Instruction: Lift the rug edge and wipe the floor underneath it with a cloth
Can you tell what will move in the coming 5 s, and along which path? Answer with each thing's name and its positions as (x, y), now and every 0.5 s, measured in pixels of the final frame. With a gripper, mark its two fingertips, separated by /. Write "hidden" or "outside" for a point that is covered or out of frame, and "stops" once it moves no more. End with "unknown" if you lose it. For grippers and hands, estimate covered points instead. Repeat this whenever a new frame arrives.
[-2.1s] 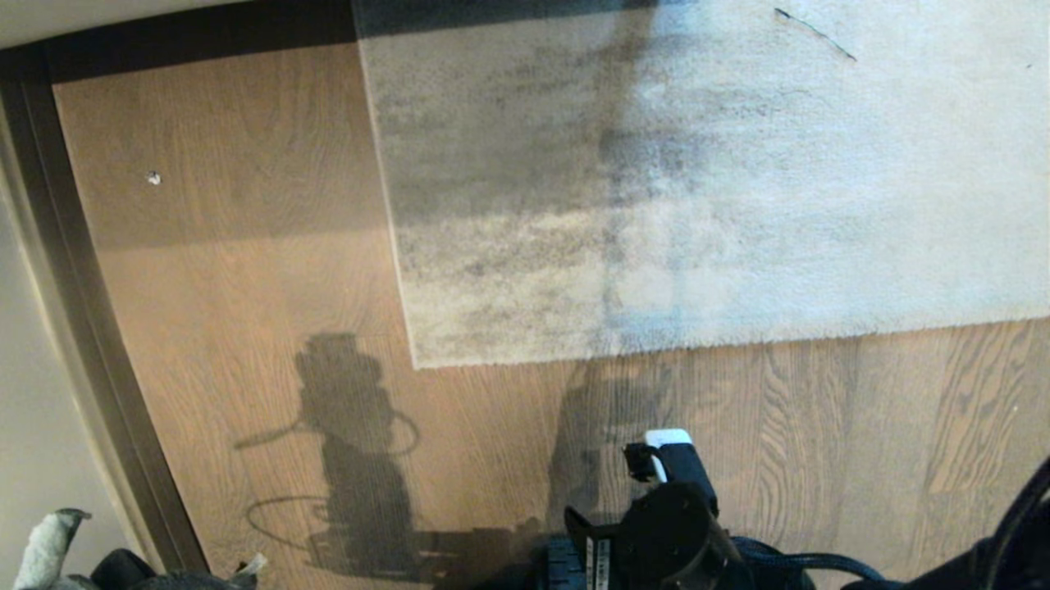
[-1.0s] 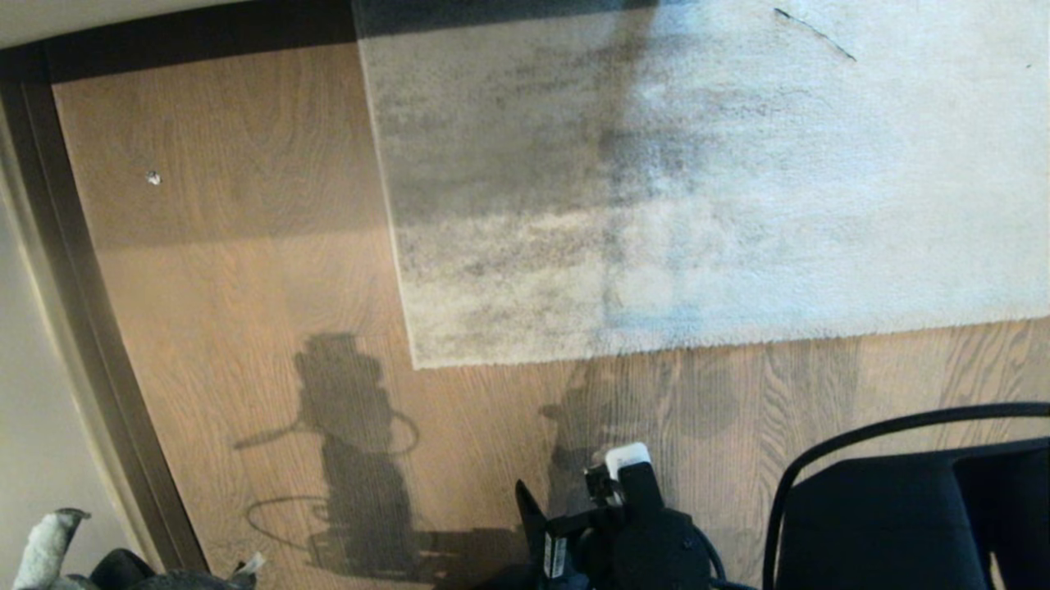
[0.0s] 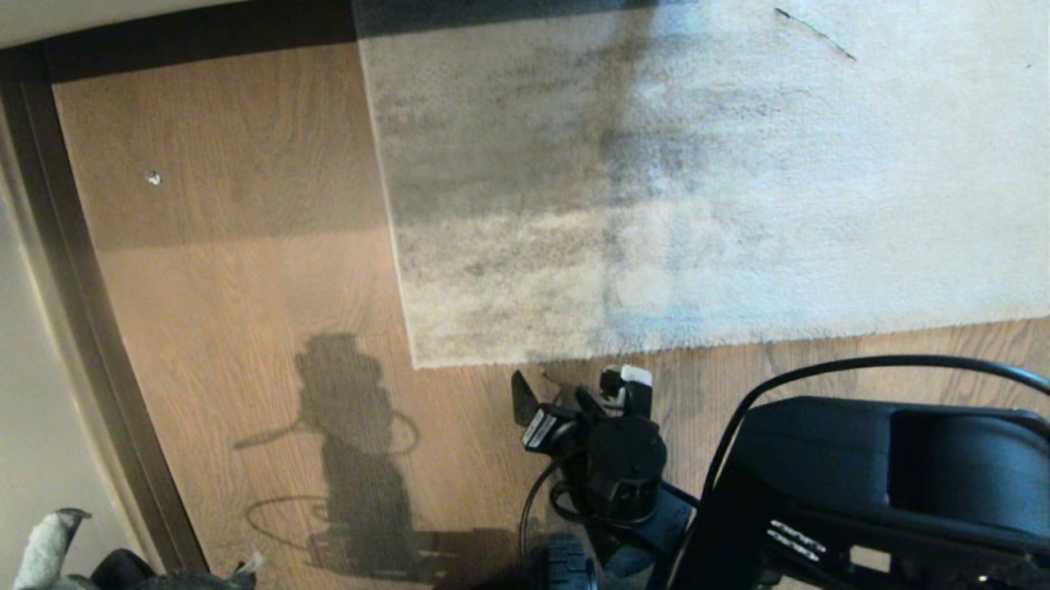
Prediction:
robot's right gripper: (497, 375)/(560, 390) (486, 351)/(544, 373) (480, 352)/(535, 377) (474, 350)/(526, 377) (465, 331)/(515, 360) (469, 336)/(519, 364) (471, 333)/(521, 361) (488, 301)/(535, 333) (511, 279)/(559, 318) (550, 287)/(601, 327) (615, 272)/(660, 314)

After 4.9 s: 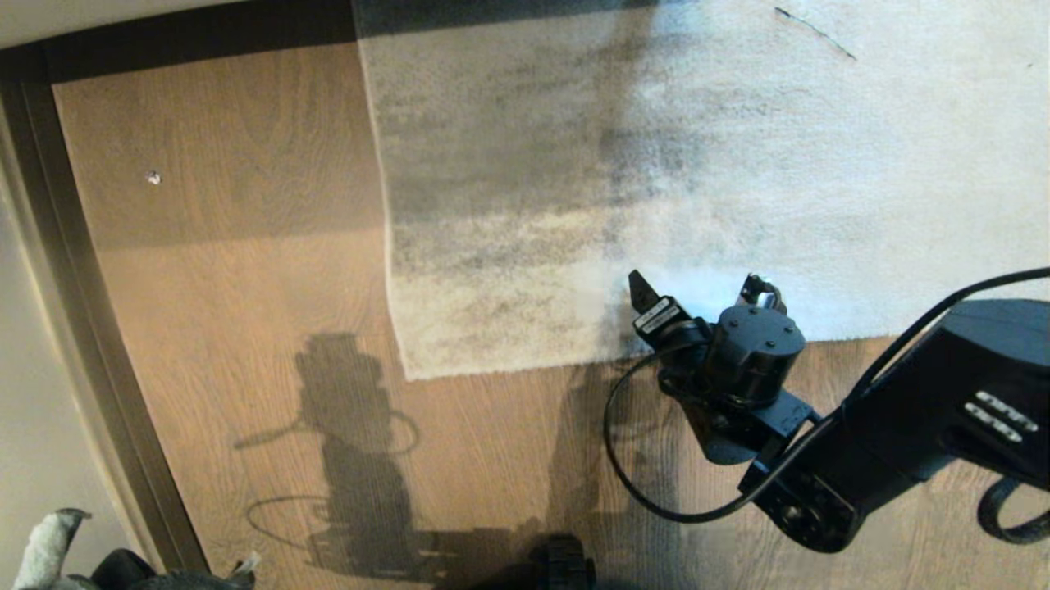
grey and beige rug: (709, 172) (709, 170) (709, 164) (709, 164) (706, 165) (704, 172) (704, 175) (718, 170) (747, 159) (757, 152) (762, 145)
robot's right gripper: (611, 273)/(657, 315) (576, 246)/(619, 292) (477, 235)/(530, 282) (460, 241)/(511, 284) (482, 263)/(498, 277) (514, 281)/(523, 288) (550, 304)/(556, 312) (593, 275)/(597, 285) (634, 230)/(635, 240) (656, 216)/(655, 228) (662, 185)/(661, 198)

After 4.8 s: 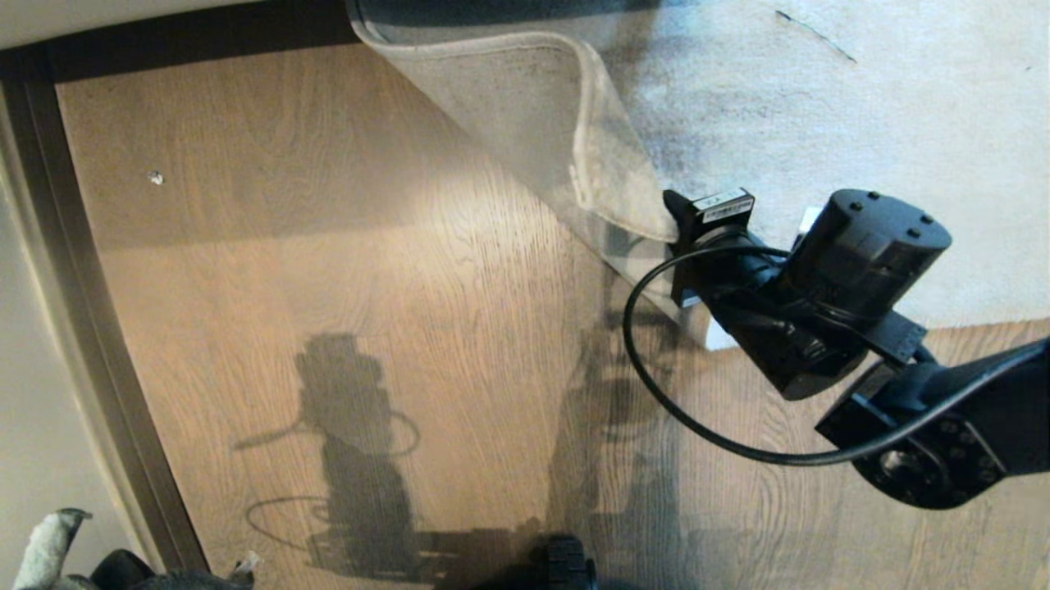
robot's right gripper: (663, 201)/(662, 214) (666, 160)/(664, 174) (688, 131)/(685, 147) (700, 102)/(698, 120) (696, 89)/(694, 107) (690, 78)/(688, 96) (691, 59)/(689, 79) (697, 28)/(696, 49) stops

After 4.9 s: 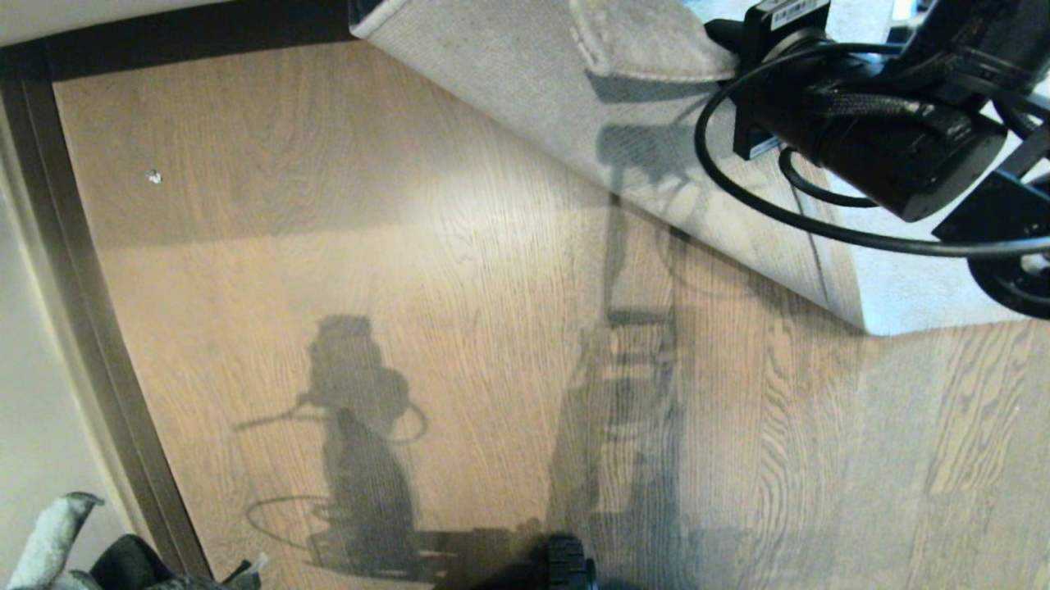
dark grey cloth: (105, 570) (133, 561) (223, 559) (332, 516) (436, 464) (547, 419) (582, 369) (585, 320) (532, 273) (454, 288) (519, 392)
robot's left gripper: outside outside outside (336, 509)/(339, 518) (447, 451)/(451, 459) (560, 411)/(566, 418) (621, 349)/(628, 354) (594, 308)/(600, 311) (528, 252)/(535, 253) (439, 270)/(445, 272) (514, 389)/(520, 393)
robot's right gripper: (700, 25)/(700, 45) (700, 26)/(700, 46) (705, 27)/(705, 47) (708, 32)/(708, 52) (692, 37)/(694, 56) (689, 36)/(690, 55) (683, 44)/(684, 62) (677, 48)/(678, 66) (670, 57)/(672, 74) stops

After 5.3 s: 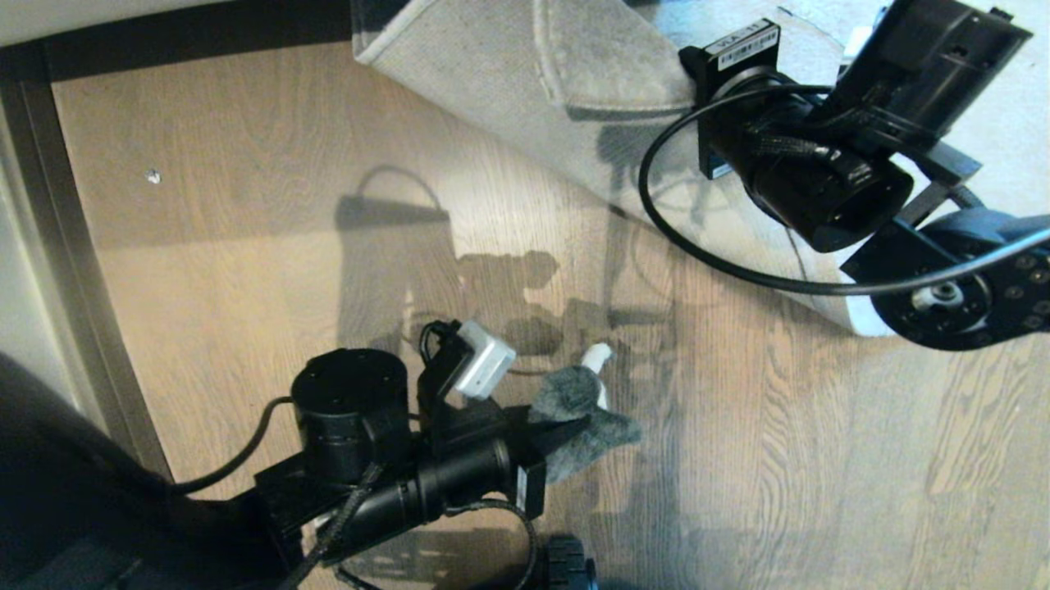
dark grey cloth: (576, 418) (537, 353) (469, 320) (473, 402) (477, 438) (481, 406) (484, 373) (476, 384) (460, 424) (477, 467) (515, 444)
robot's left gripper: (581, 414)/(588, 420) (563, 346)/(570, 350) (464, 316)/(470, 318) (442, 393)/(448, 397) (513, 478)/(519, 485) (577, 454)/(584, 462) (528, 385)/(535, 389) (427, 353)/(434, 355) (413, 415)/(420, 418) (480, 466)/(486, 472) (531, 436)/(538, 441)

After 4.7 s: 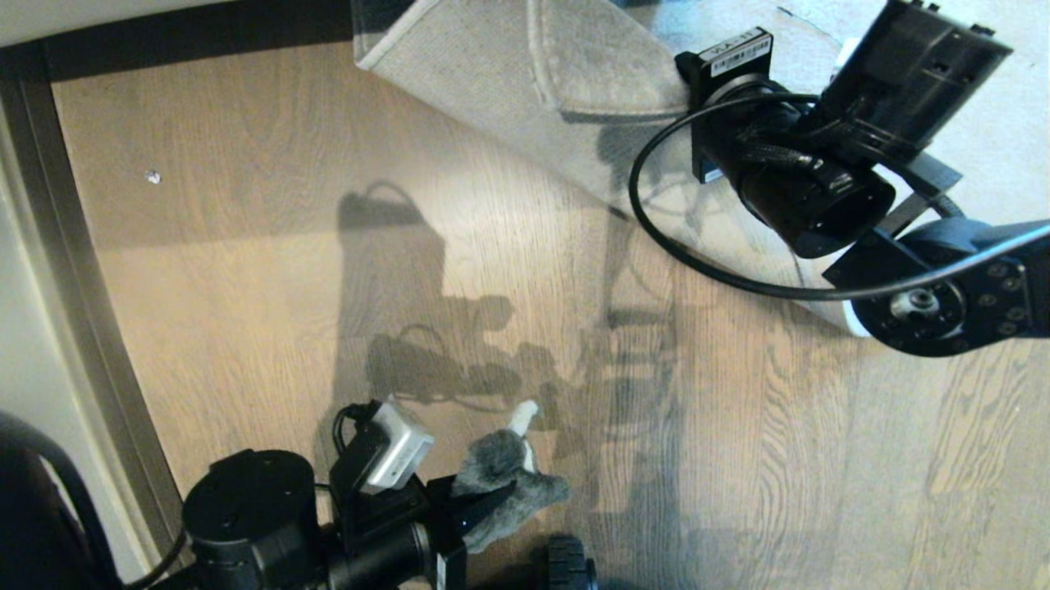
dark grey cloth: (504, 483) (521, 424) (504, 418) (470, 438) (436, 458) (522, 437) (582, 351) (508, 294) (442, 297) (480, 401) (611, 398)
robot's left gripper: (505, 476)/(512, 483) (534, 421)/(541, 425) (483, 367)/(490, 369) (424, 360)/(430, 362) (421, 445)/(428, 449) (535, 439)/(543, 443) (584, 352)/(592, 354) (494, 264)/(501, 264) (395, 284)/(402, 283) (469, 391)/(476, 395) (621, 405)/(630, 410)
robot's right gripper: (674, 59)/(675, 75) (677, 58)/(678, 74) (679, 58)/(679, 74) (677, 61)/(679, 77) (673, 67)/(674, 82) (679, 72)/(681, 87) (684, 79)/(686, 94) (685, 78)/(686, 93) (681, 80)/(683, 94) (679, 87)/(681, 101) (675, 94)/(677, 108)

